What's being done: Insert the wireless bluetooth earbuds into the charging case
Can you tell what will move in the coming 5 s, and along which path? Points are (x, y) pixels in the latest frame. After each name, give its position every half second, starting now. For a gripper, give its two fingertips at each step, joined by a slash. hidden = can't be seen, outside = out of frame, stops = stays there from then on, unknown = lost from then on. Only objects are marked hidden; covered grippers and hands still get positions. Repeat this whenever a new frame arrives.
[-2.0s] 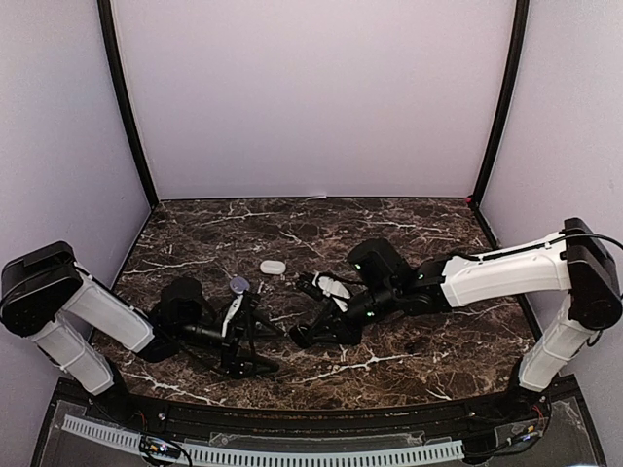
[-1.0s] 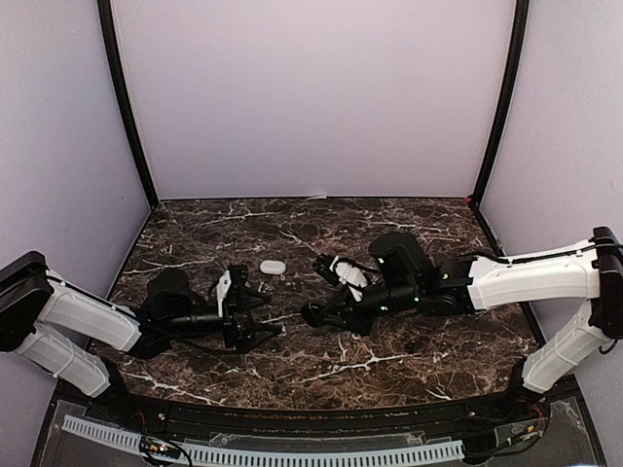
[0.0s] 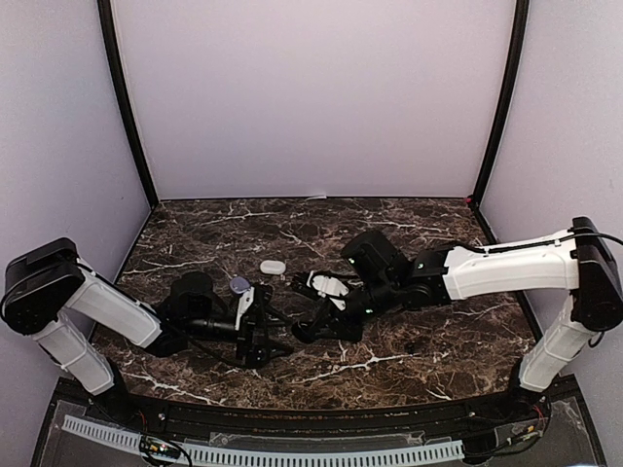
black charging case: (303, 332) (298, 337) (297, 338) (298, 340) (299, 342) (300, 344) (302, 346) (302, 346) (301, 345) stops
robot's left gripper: (291, 322)/(292, 351) (295, 333)/(294, 353) (295, 335)/(294, 350) (295, 338)/(294, 348) (295, 339)/(294, 349) (295, 337)/(294, 348) (295, 342)/(293, 353) stops
robot's right gripper: (310, 335)/(312, 329) (306, 340)/(307, 334) (304, 342)/(305, 336) (304, 343)/(305, 336) (300, 347)/(305, 323) (302, 341)/(310, 317) (321, 313)/(333, 292) (307, 345)/(314, 314) (299, 352)/(306, 321) (304, 343)/(312, 315) (306, 336)/(314, 313)

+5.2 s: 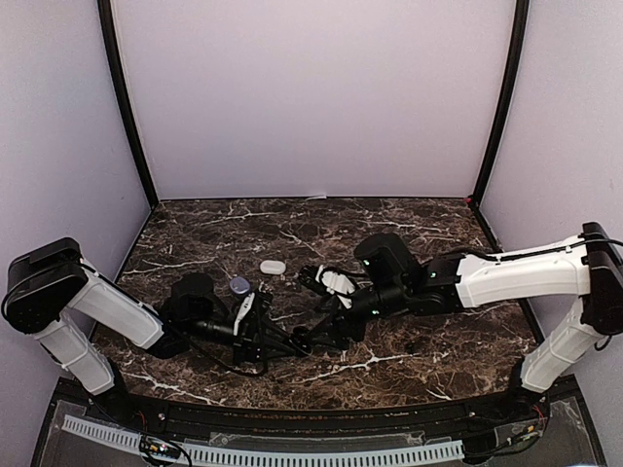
black charging case: (302, 341) (302, 340) (299, 332) (295, 323) (294, 320) stops
robot's left gripper: (295, 342)/(293, 352) (294, 339)/(293, 349) (289, 328)/(288, 337) (287, 325)/(287, 334) stops
robot's right gripper: (306, 339)/(316, 311) (315, 336)/(325, 307) (347, 283)/(361, 270) (378, 262)/(392, 258) (388, 256)/(398, 253) (389, 261)/(400, 258) (390, 264)/(399, 262) (393, 262)/(396, 261) (390, 263)/(393, 262) (368, 283)/(369, 282) (356, 290)/(359, 289)

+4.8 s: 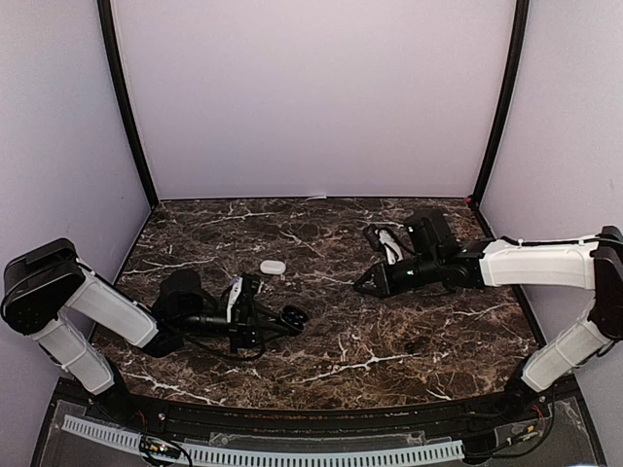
black charging case: (293, 318) (293, 317) (293, 317) (293, 317) (293, 317) (292, 317) (289, 321) (285, 326) (287, 336) stops
black earbud: (363, 301) (363, 301) (363, 301) (363, 301) (363, 301) (362, 301) (354, 305) (345, 309) (330, 326) (321, 340) (312, 341)
robot's left gripper: (286, 322)/(286, 331) (286, 321)/(286, 330) (286, 321)/(286, 330) (286, 321)/(286, 330) (286, 320)/(286, 329) (286, 320)/(286, 329) (285, 321)/(285, 330) (279, 328)/(279, 339) (281, 336)/(281, 348) stops
robot's right gripper: (354, 288)/(356, 288) (363, 287)/(372, 286) (361, 294)/(372, 292) (360, 291)/(371, 287) (359, 290)/(367, 287) (361, 290)/(365, 288) (356, 289)/(361, 287) (347, 309)/(350, 307) (332, 328)/(334, 326) (323, 343)/(325, 341) (311, 344)/(313, 342)

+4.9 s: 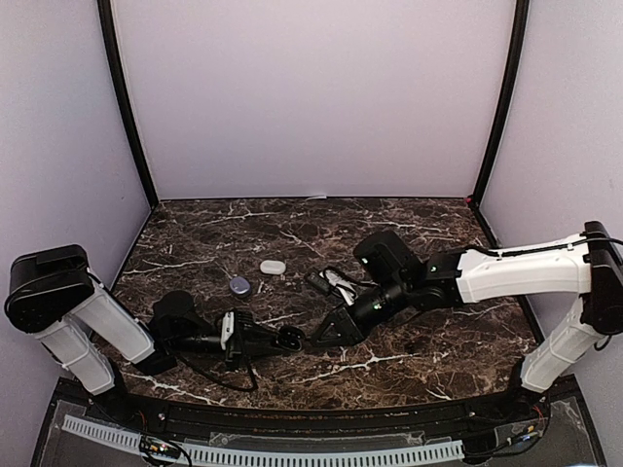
black charging case: (290, 339) (292, 346) (289, 358) (287, 363) (298, 345) stops
black earbud: (312, 341) (313, 338) (330, 316) (333, 326) (328, 334) (314, 347) (306, 349) (301, 349) hidden hidden hidden
robot's left gripper: (283, 338)/(283, 350) (285, 344)/(285, 356) (281, 358)/(279, 371) (282, 360)/(280, 373) (290, 344)/(291, 357) stops
robot's right gripper: (312, 344)/(315, 342) (313, 343)/(315, 341) (334, 317)/(336, 314) (336, 328)/(339, 325) (331, 336)/(333, 333) (316, 350)/(318, 348) (308, 353)/(311, 352) (303, 354)/(306, 353) (300, 351)/(303, 351) (296, 353)/(300, 353) (292, 354)/(295, 353)

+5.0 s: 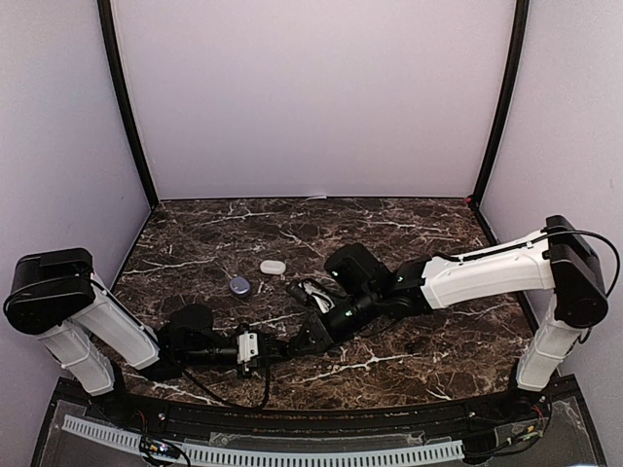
robot's right gripper: (292, 354)/(296, 353) (293, 354)/(296, 353) (295, 357)/(299, 356) (296, 357)/(299, 356) (296, 356)/(299, 355) (296, 357)/(299, 355) (297, 357)/(300, 356) (299, 357)/(303, 355) (303, 354)/(307, 352) (307, 351)/(310, 349) (306, 347)/(309, 345)

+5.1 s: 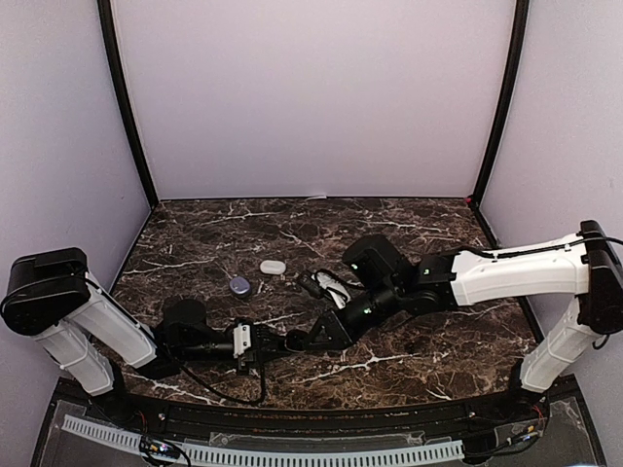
robot's right gripper: (305, 347)/(309, 344) (300, 349)/(303, 347) (295, 347)/(298, 345) (292, 346)/(296, 345) (292, 347)/(297, 345) (290, 348)/(298, 343) (290, 347)/(298, 343) (291, 347)/(297, 344) (289, 348)/(297, 343) (288, 343)/(299, 337) (297, 329)/(305, 324)

